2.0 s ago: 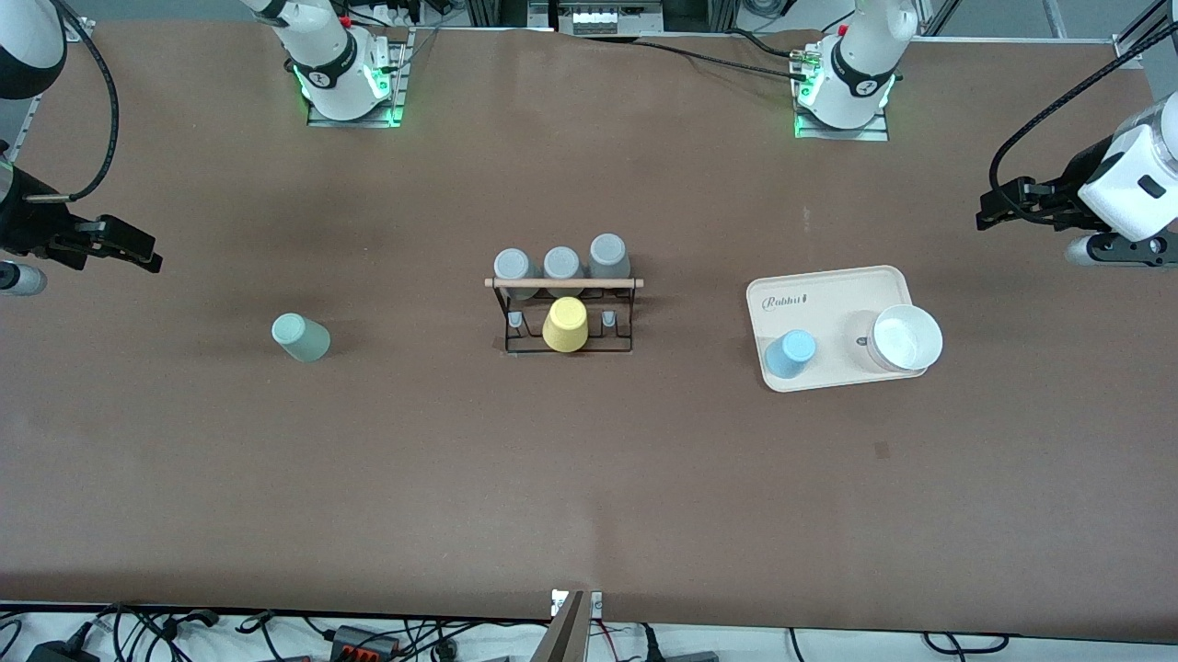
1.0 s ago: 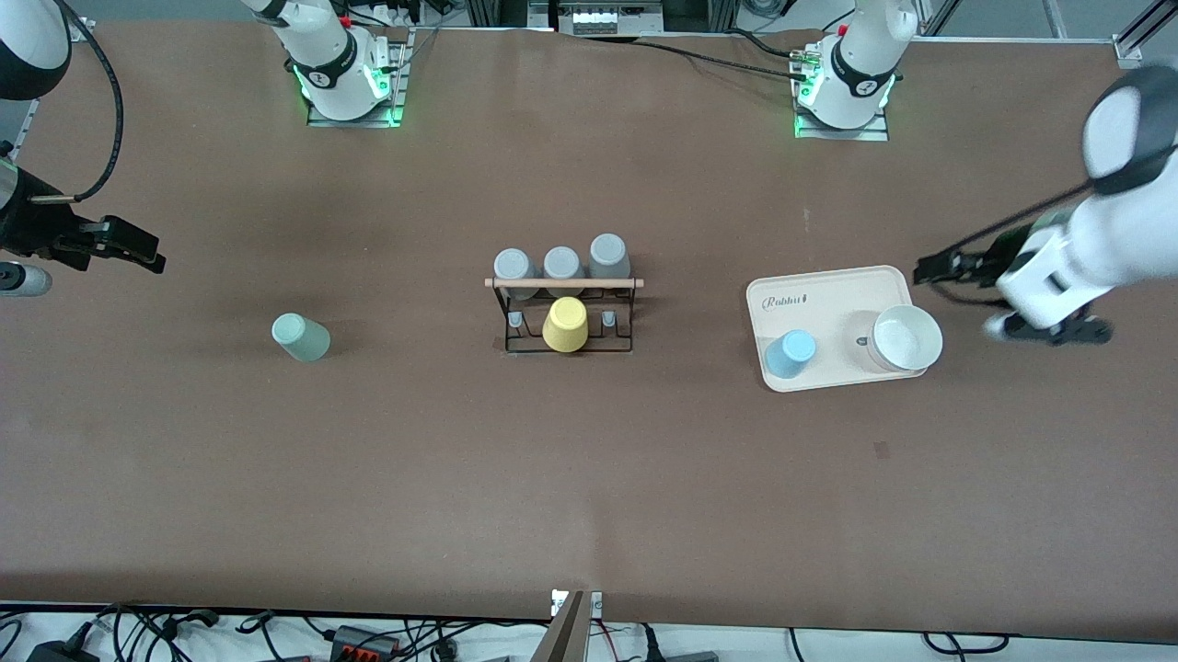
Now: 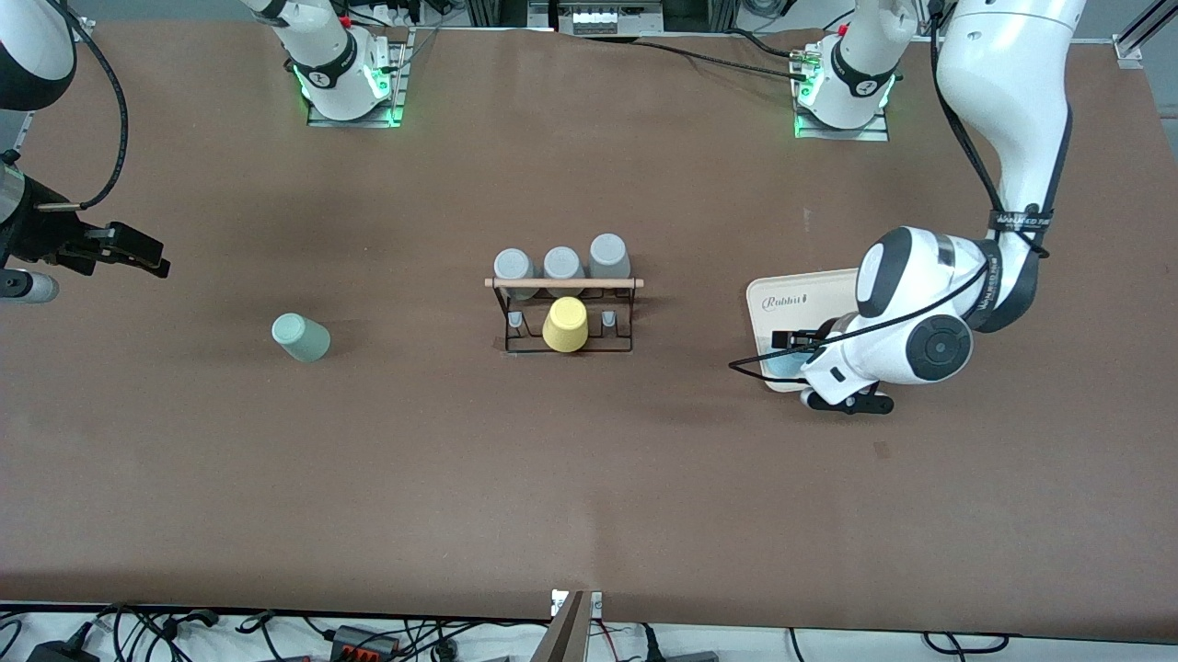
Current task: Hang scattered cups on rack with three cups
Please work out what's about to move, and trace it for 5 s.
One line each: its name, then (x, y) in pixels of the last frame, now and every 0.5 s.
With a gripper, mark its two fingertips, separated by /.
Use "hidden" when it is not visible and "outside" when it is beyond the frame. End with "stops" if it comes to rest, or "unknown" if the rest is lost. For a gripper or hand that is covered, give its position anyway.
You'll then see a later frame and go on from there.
light blue cup: (790, 353) (790, 353) (790, 353) (787, 356) (758, 339) (680, 315) (636, 316) (619, 320) (613, 323) stops
robot's left gripper: (780, 340)/(831, 343) (783, 345)/(833, 349) (761, 345)/(809, 348) (772, 347)/(807, 349) (755, 336)/(792, 336) (664, 284)/(705, 283) (614, 313)/(650, 303) (605, 317)/(641, 307) (594, 311)/(629, 302) (638, 336)/(694, 324) (798, 337)/(856, 311)

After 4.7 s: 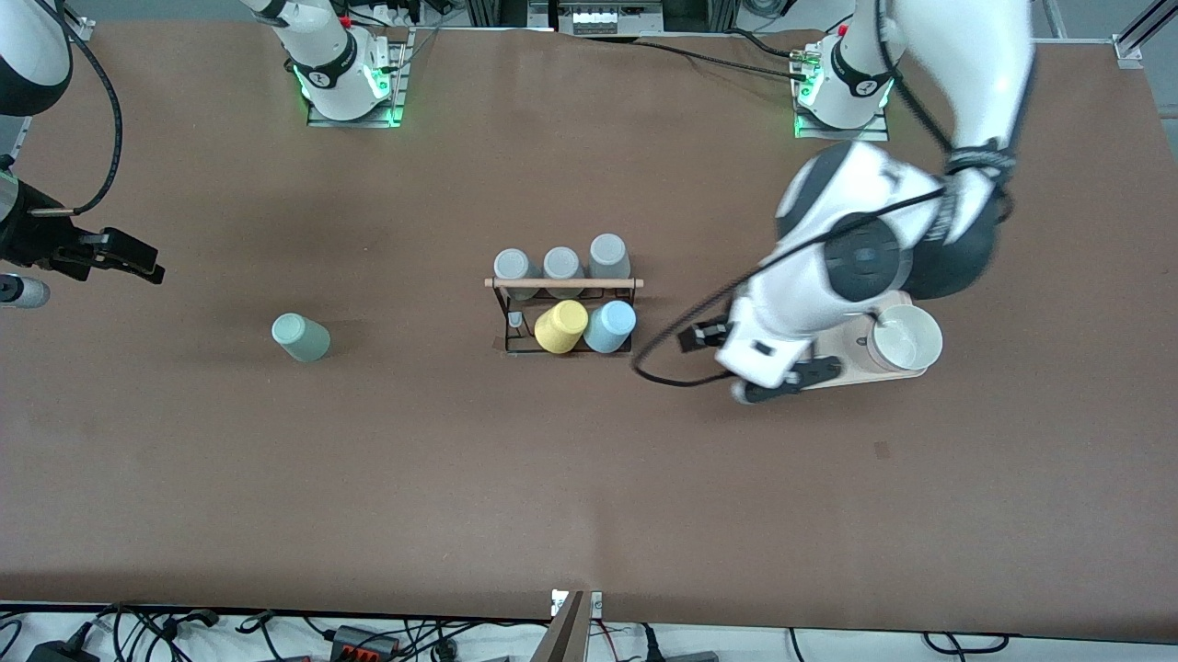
mint green cup: (300, 336) (300, 336) (300, 336) (300, 336) (300, 336) (300, 336) (300, 336) (302, 337) (343, 351) (429, 353) (491, 343)
robot's left gripper: (690, 342)/(748, 326) (845, 310)/(904, 281) (894, 281)/(960, 269) (914, 262)/(981, 258) (915, 249)/(982, 246) (909, 247)/(976, 245) stops
robot's right gripper: (90, 274)/(158, 277) (104, 280)/(170, 284) (166, 329)/(225, 331) (222, 345)/(275, 346) (250, 332)/(300, 335) (259, 331)/(308, 334) (264, 332)/(311, 334) (273, 331)/(308, 333) (310, 346)/(350, 342) (399, 340)/(441, 341) (465, 323)/(506, 330)

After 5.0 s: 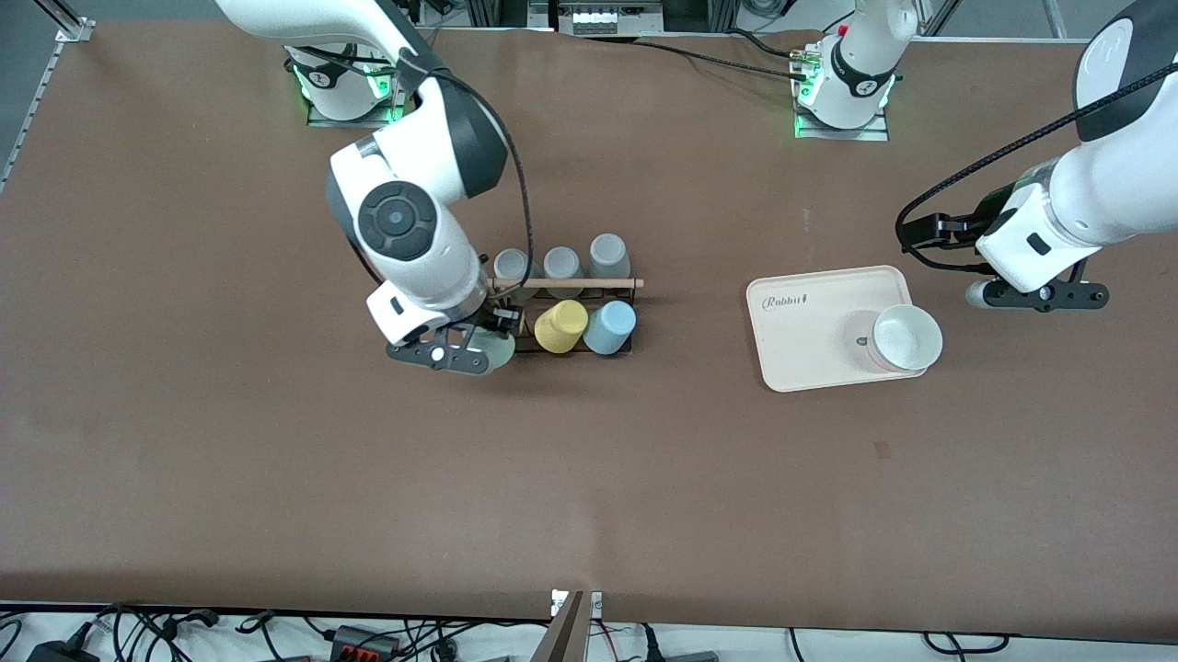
mint green cup: (490, 344) (501, 337) (512, 329) (518, 328) (525, 328) (529, 327) (527, 327) stops
robot's right gripper: (462, 325)/(503, 332) (480, 308)/(520, 316) (483, 309)/(522, 317) (489, 311)/(527, 319) (496, 318)/(533, 325) (505, 315)/(542, 323) (500, 314)/(546, 324) (487, 323)/(539, 336) (430, 345)/(483, 363) (269, 390)/(329, 398) (136, 376)/(203, 385)

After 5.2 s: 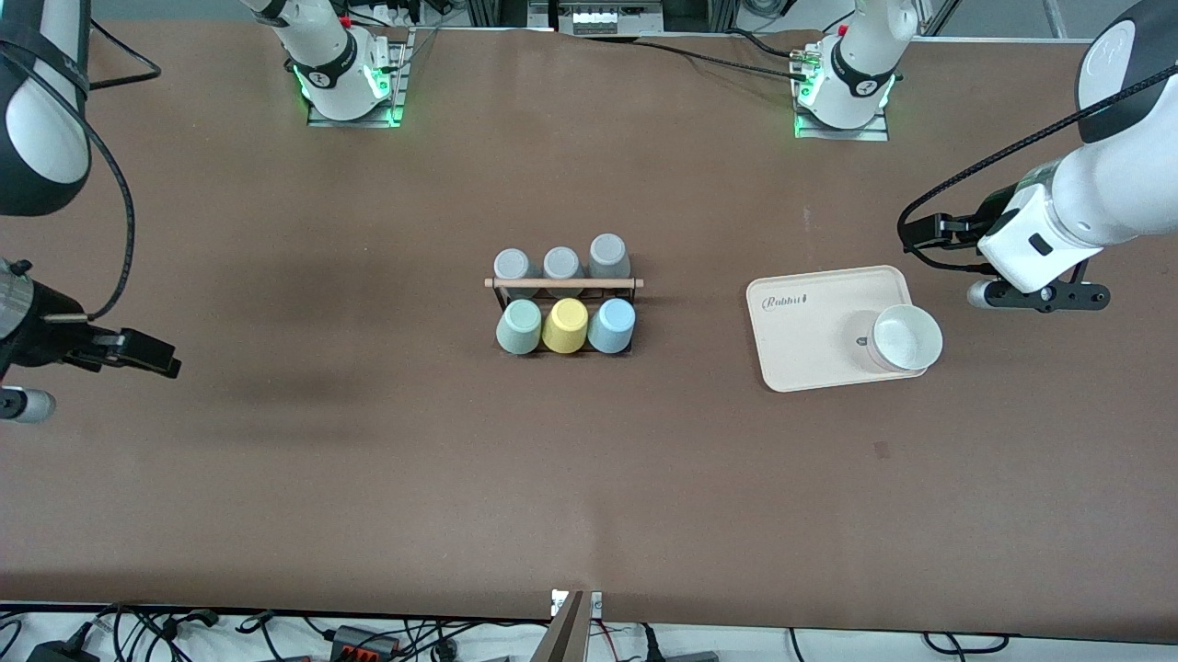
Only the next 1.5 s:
robot's right gripper: (103, 363)/(173, 369) (53, 329)/(128, 331) (71, 301)/(144, 303) (91, 263)/(161, 264)

